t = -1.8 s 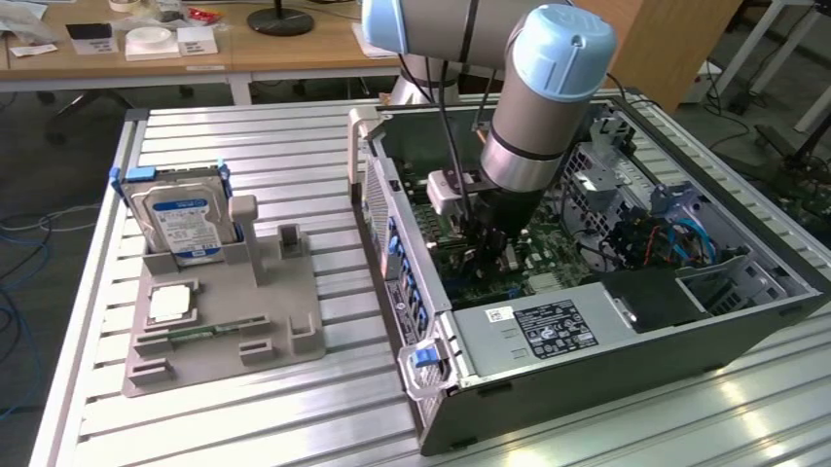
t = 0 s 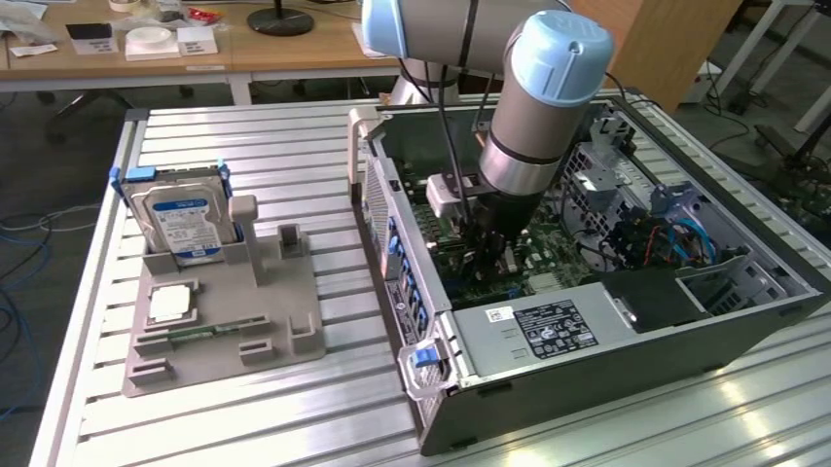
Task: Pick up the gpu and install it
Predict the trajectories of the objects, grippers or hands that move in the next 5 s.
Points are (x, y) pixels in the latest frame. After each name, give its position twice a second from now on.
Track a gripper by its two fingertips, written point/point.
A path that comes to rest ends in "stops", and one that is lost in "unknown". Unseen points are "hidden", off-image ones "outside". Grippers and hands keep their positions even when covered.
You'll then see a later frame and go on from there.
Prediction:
gripper: (468, 273)/(473, 284) (468, 273)/(473, 284) (467, 274)/(472, 285) (467, 274)/(472, 285) (467, 273)/(472, 286) (467, 267)/(476, 286) (470, 261)/(479, 281) (473, 255)/(482, 274) (476, 248)/(485, 267) (479, 240)/(489, 260) (481, 235)/(492, 255)

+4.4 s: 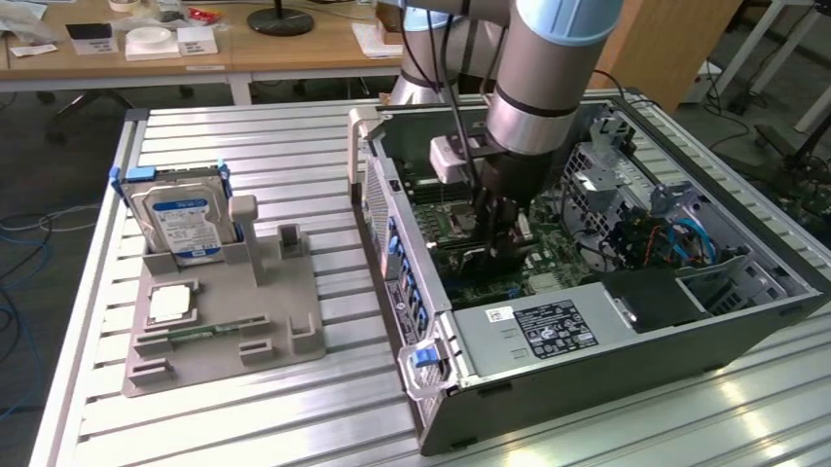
gripper: (478, 242)/(488, 261) (481, 235)/(492, 255) (483, 238)/(490, 253) (486, 244)/(487, 247) (486, 245)/(486, 245) (486, 245)/(486, 245) (486, 245)/(486, 245) (485, 245)/(485, 246) (480, 246)/(481, 246) stops

